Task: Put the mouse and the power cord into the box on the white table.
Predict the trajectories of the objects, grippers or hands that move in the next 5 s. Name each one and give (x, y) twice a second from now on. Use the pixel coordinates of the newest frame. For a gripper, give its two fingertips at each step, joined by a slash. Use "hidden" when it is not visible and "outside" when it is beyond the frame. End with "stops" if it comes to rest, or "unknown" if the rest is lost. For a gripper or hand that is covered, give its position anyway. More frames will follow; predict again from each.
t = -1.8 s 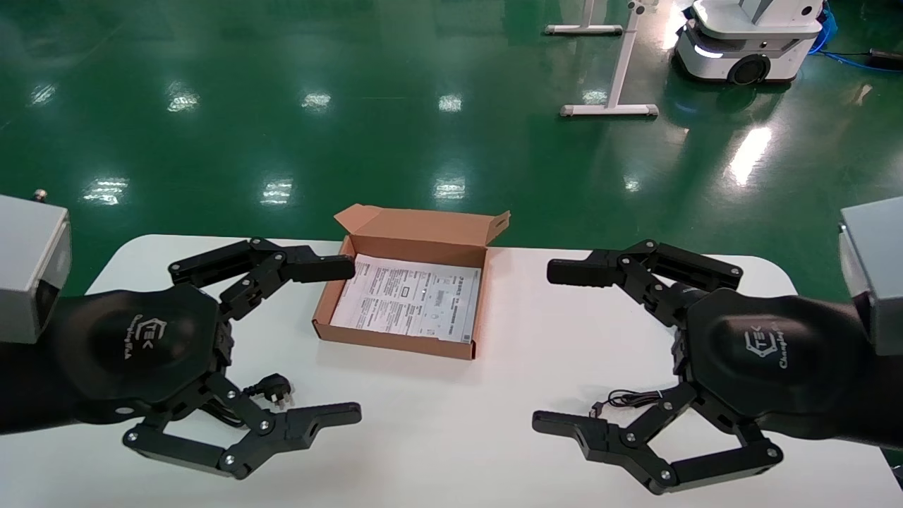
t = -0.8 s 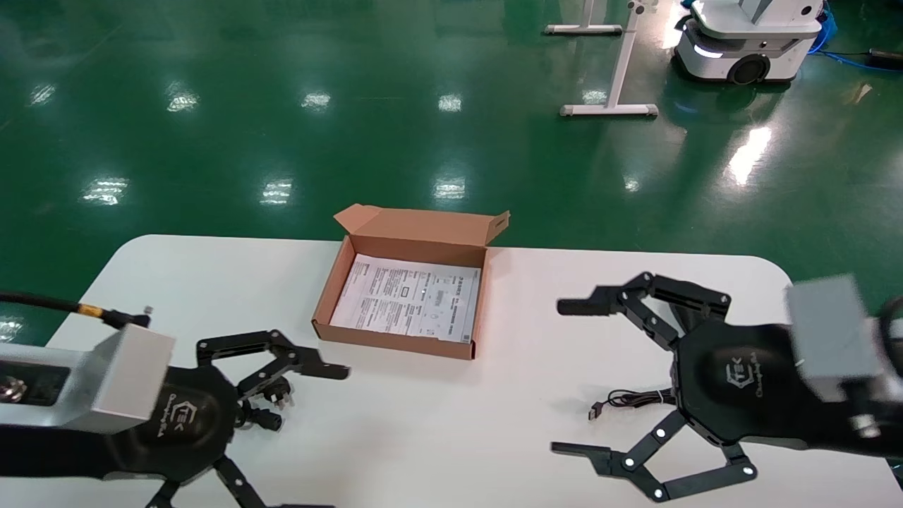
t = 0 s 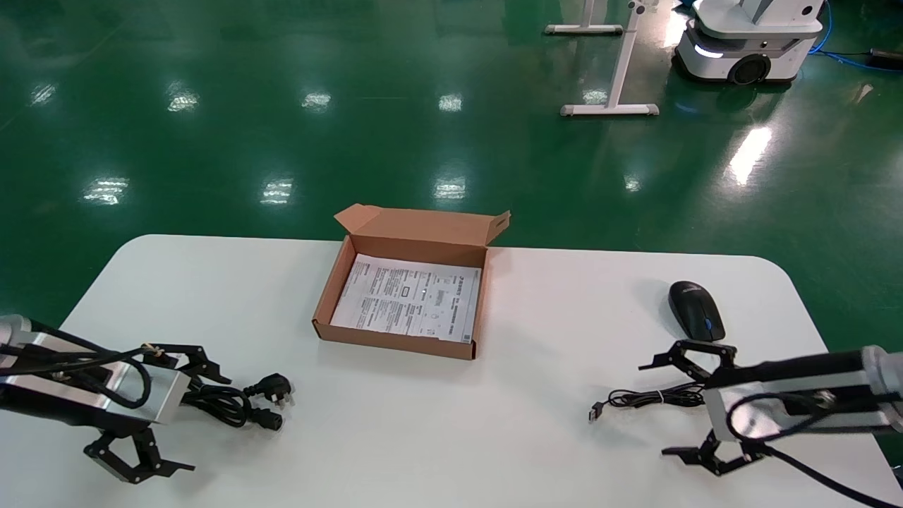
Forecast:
black wired mouse: (696, 310) (696, 310) (696, 310) (696, 310) (696, 310) (697, 298) (686, 234) (489, 180) (429, 248) (420, 278) (412, 291)
bundled black power cord: (236, 402) (236, 402) (236, 402) (236, 401) (237, 399) (240, 369) (251, 169) (252, 22) (240, 23) (238, 35) (238, 45)
robot's left gripper: (193, 455)/(225, 387) (186, 433)/(217, 372) (194, 429)/(224, 371) (200, 425)/(225, 376) (210, 415)/(223, 389) (225, 388)/(228, 380) (260, 192)/(259, 185) (282, 7)/outside (248, 18)/(245, 11) (233, 36)/(230, 28) (235, 44)/(232, 37)
robot's right gripper: (667, 433)/(650, 367) (663, 412)/(647, 352) (666, 414)/(654, 356) (661, 409)/(651, 362) (654, 396)/(649, 375) (650, 352)/(649, 345) (631, 144)/(632, 137) (479, 77)/(480, 70) (390, 161)/(390, 154) (381, 243)/(380, 236) (381, 254)/(380, 240)

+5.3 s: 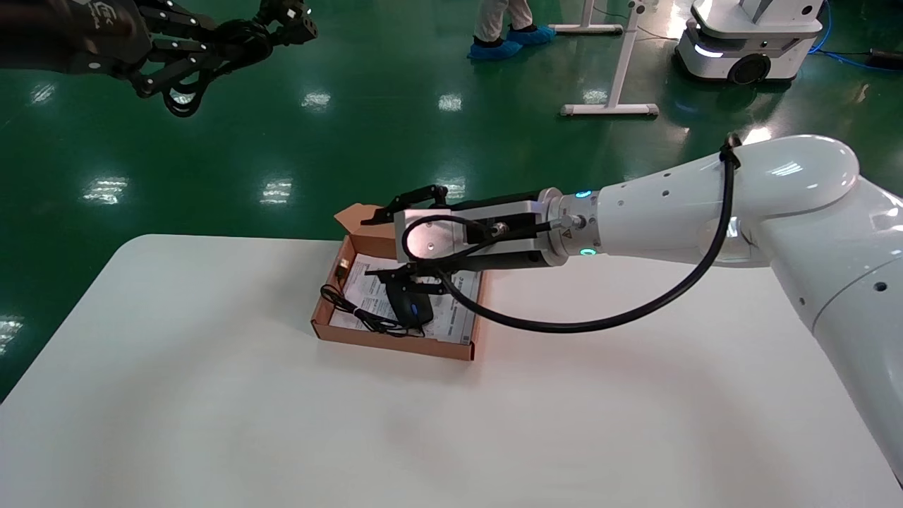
bundled black power cord: (238, 51) (302, 124) (367, 197) (405, 246) (406, 258) stops
robot's left gripper: (236, 56)/(233, 49) (321, 185)/(320, 179) (387, 239)/(387, 234) (406, 254)/(406, 249) (414, 262)/(414, 254) (430, 265)/(426, 239) (422, 271)/(408, 219) (390, 296)/(373, 221) (345, 382)/(342, 272) (335, 413)/(337, 292) (337, 403)/(337, 286)
robot's right gripper: (384, 257)/(382, 231) (505, 220)/(509, 170) (631, 201)/(643, 138) (661, 221)/(675, 158) (656, 223)/(673, 160) (616, 229)/(638, 165) (586, 243)/(610, 175) (570, 284)/(591, 204) (563, 379)/(572, 271) (564, 417)/(568, 296) (563, 406)/(569, 289)

